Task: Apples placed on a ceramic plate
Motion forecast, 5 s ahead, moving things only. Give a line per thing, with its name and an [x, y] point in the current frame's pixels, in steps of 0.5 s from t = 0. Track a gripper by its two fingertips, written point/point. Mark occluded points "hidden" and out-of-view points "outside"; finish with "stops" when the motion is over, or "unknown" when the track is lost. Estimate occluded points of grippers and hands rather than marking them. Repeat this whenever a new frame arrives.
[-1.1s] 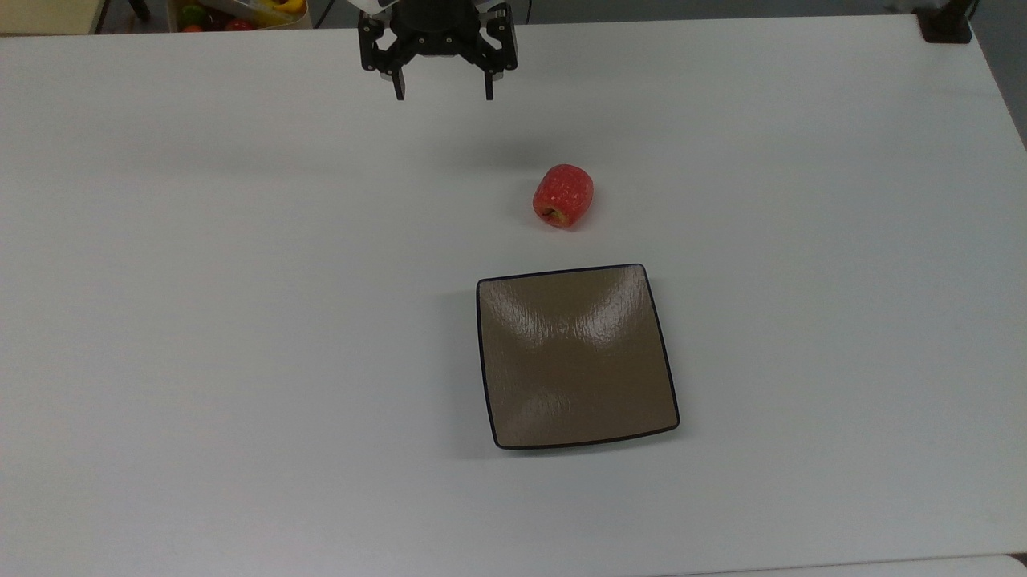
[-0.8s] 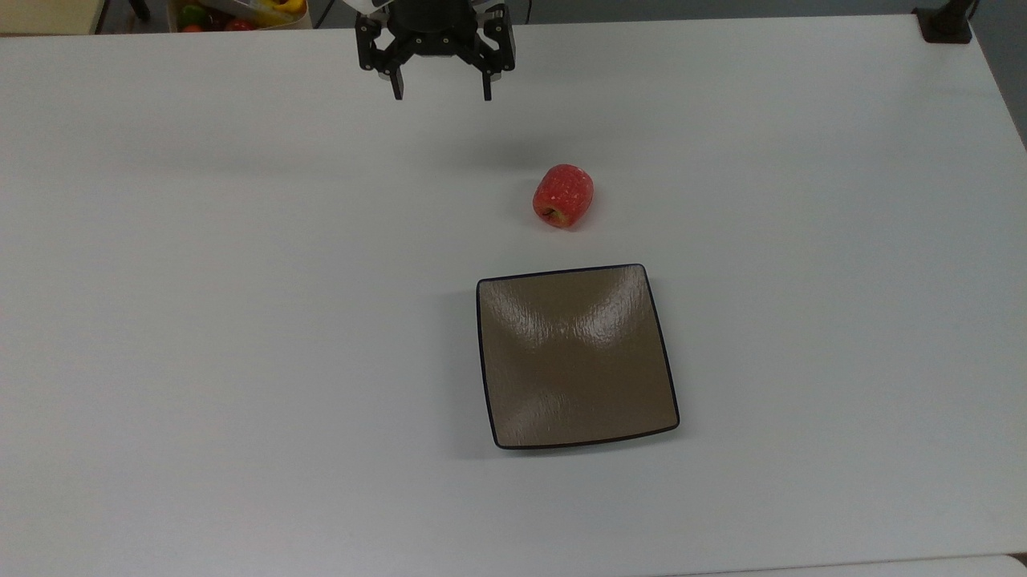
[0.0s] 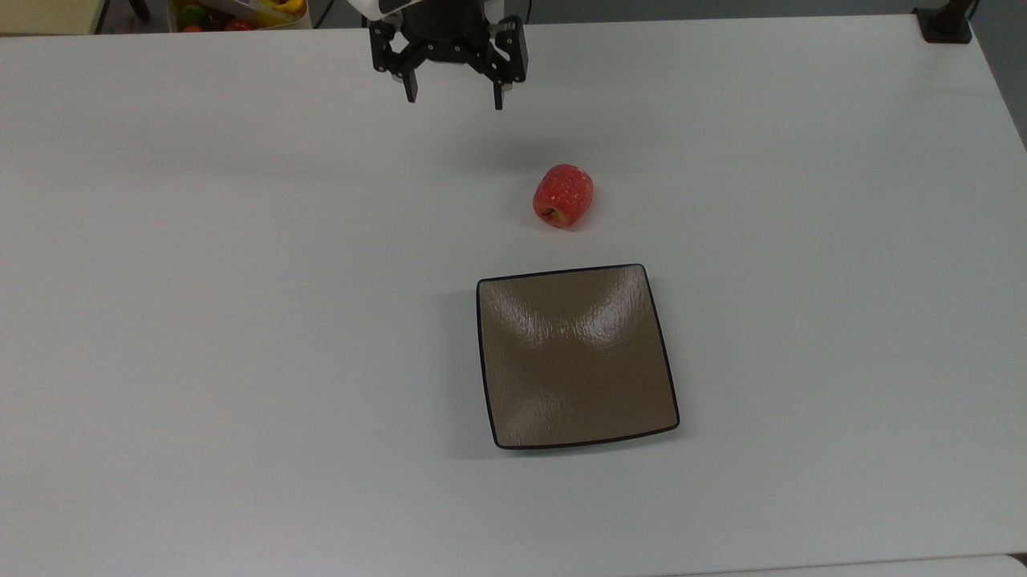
red apple: [563, 196] [563, 196] [563, 196] [559, 196] [558, 198] [561, 214] [562, 247] [563, 325] [578, 387] [592, 353] [583, 339]
black two-finger gripper: [412, 103]/[499, 109] [464, 134]/[540, 158] [517, 159]/[586, 185] [524, 180]/[589, 203] [532, 193]/[583, 211] [534, 210]/[589, 226] [533, 243]/[592, 258] [524, 269]/[593, 287] [511, 249]/[593, 269] [492, 204]/[577, 219] [448, 153]/[535, 161]

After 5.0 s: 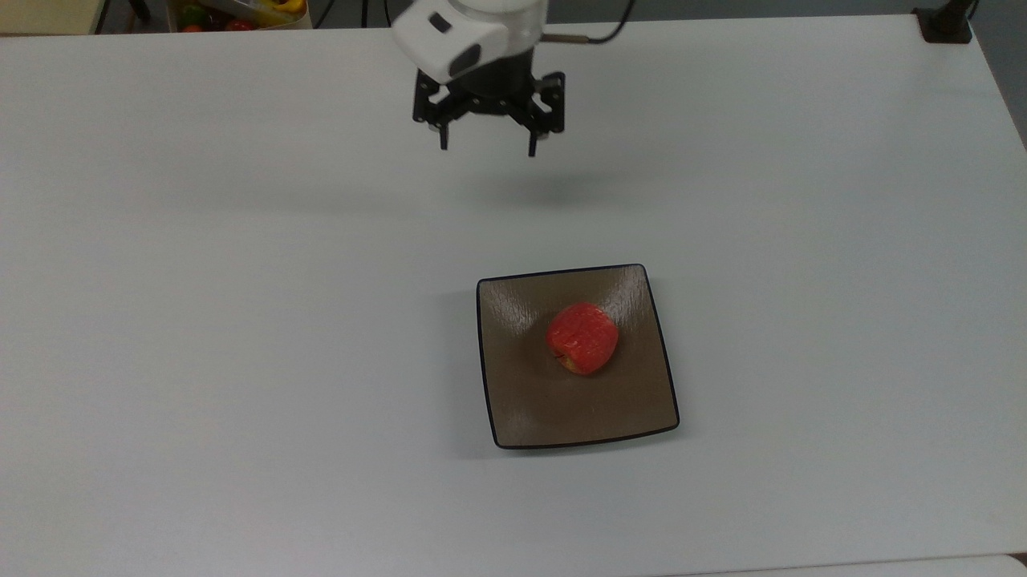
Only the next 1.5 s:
red apple: [583, 338] [561, 332] stops
black two-finger gripper: [444, 149]/[531, 157] [412, 122]/[501, 128] [388, 113]/[477, 120] [380, 111]/[469, 115]

